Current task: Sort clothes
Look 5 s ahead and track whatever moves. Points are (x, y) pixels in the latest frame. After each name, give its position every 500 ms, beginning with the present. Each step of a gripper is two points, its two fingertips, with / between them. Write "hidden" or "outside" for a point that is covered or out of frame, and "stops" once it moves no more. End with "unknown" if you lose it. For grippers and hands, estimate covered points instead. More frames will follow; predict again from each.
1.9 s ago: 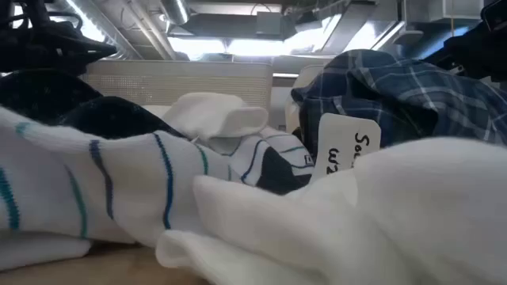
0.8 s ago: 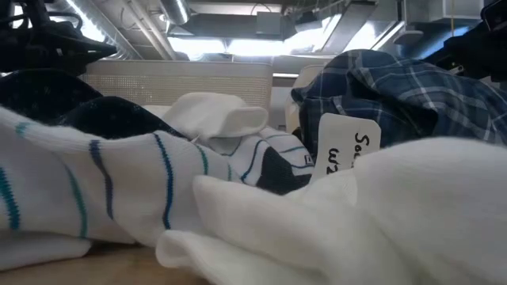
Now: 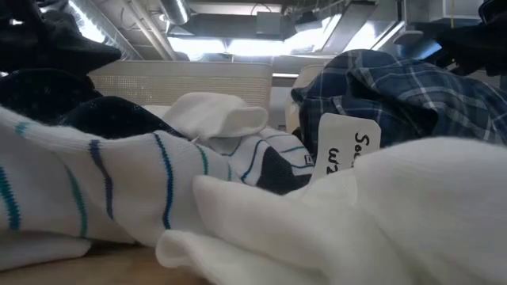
blue plaid garment: (402, 111) (402, 111) (402, 111) (403, 111) (405, 112) (408, 121) (406, 127) (393, 96) (386, 71) (389, 69) (387, 65)
robot's left gripper: (120, 54)/(120, 54) (119, 44)/(119, 44) (119, 44)/(119, 44) (119, 43)/(119, 43) (119, 42)/(119, 42) stops
robot's right gripper: (414, 28)/(414, 28) outside outside outside/(340, 20) (392, 75)/(369, 95) (415, 149)/(382, 149) (399, 169)/(395, 168) (372, 92)/(369, 93) (342, 26)/(341, 28) outside outside

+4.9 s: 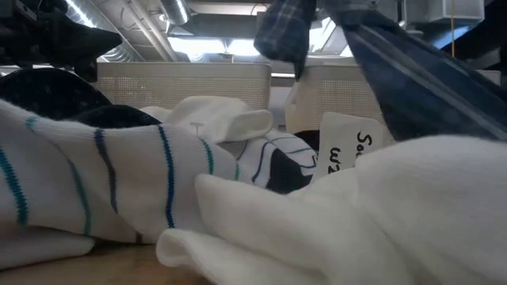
blue plaid garment: (392, 67) (367, 55) (343, 43) (338, 39) (341, 43) (329, 56) (321, 63) stops
robot's left gripper: (119, 38)/(119, 38) (119, 38)/(119, 38) (119, 38)/(119, 38) (119, 41)/(119, 41) (119, 44)/(119, 44) (119, 41)/(119, 41) (119, 42)/(119, 42) (119, 35)/(119, 35) (119, 38)/(119, 38) (112, 3)/(112, 2) (115, 12)/(115, 12)
robot's right gripper: outside outside outside outside outside (331, 56)/(332, 55) (341, 108)/(342, 107) (339, 80)/(343, 77) (287, 0)/(296, 3) outside outside

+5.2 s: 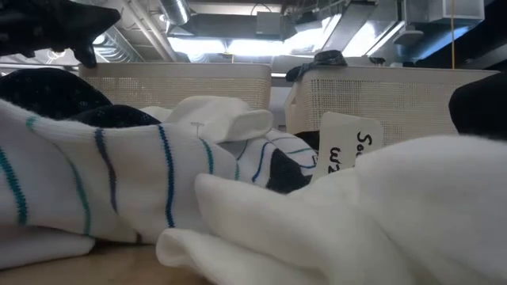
gray-blue socks: hidden hidden hidden hidden hidden (370, 106) (342, 75) (320, 84) (334, 80) (354, 72) (355, 85)
robot's left gripper: (116, 14)/(116, 14) (117, 20)/(117, 20) (119, 25)/(119, 25) (118, 22)/(118, 22) (117, 18)/(117, 18) (117, 17)/(117, 17) (116, 15)/(116, 15) (115, 11)/(115, 11) stops
robot's right gripper: outside (372, 70)/(354, 70) (349, 142)/(339, 140) (365, 173)/(360, 169) (365, 157)/(364, 156) (341, 62)/(341, 62) outside outside outside outside (334, 27)/(335, 26)

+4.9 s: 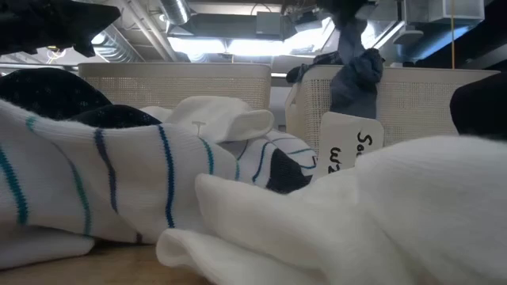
gray-blue socks: (355, 83) (356, 93) (356, 93) (356, 93) (356, 93) (356, 93) (355, 93) (349, 85) (347, 49) (355, 46) hidden
robot's left gripper: (115, 10)/(115, 10) (113, 4)/(113, 4) outside stops
robot's right gripper: (332, 12)/(333, 11) (341, 71)/(342, 69) (333, 60)/(342, 55) outside/(330, 4) (366, 19)/(368, 18) (356, 57)/(363, 43) (345, 68)/(351, 58) (341, 36)/(342, 34) outside (354, 8)/(356, 7) (353, 35)/(363, 33)

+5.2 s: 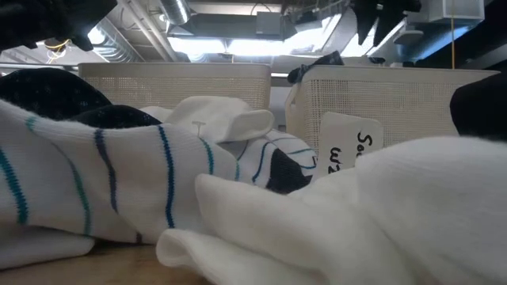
white sock: (214, 120) (214, 120) (214, 120) (214, 120) (214, 120) (214, 120) (214, 120) (214, 120) (214, 120) (216, 121) (222, 114)
robot's right gripper: (345, 27)/(359, 29) (314, 33)/(325, 41) (321, 55)/(323, 55) (345, 50)/(345, 49) (360, 64)/(361, 63) outside (247, 15)/(255, 26) (192, 61)/(207, 73) (228, 98)/(237, 101) (225, 117)/(230, 115) (227, 84)/(228, 84)

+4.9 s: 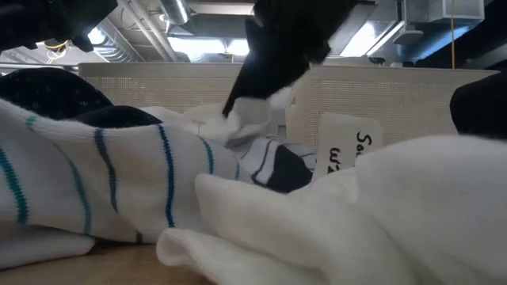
white sock: (222, 122) (224, 85) (218, 59) (225, 43) hidden hidden hidden hidden hidden hidden hidden
robot's left gripper: outside outside outside outside (114, 7)/(114, 7) (114, 8)/(114, 8) (116, 14)/(116, 14) (121, 52)/(121, 52) (122, 58)/(122, 58) (122, 51)/(122, 51) (116, 11)/(116, 11)
robot's right gripper: (227, 106)/(228, 106) (235, 8)/(236, 8) outside outside (224, 29)/(230, 29) outside outside/(254, 10) (289, 109)/(287, 99) (288, 144)/(288, 132) (288, 146)/(288, 146) (267, 43)/(267, 43)

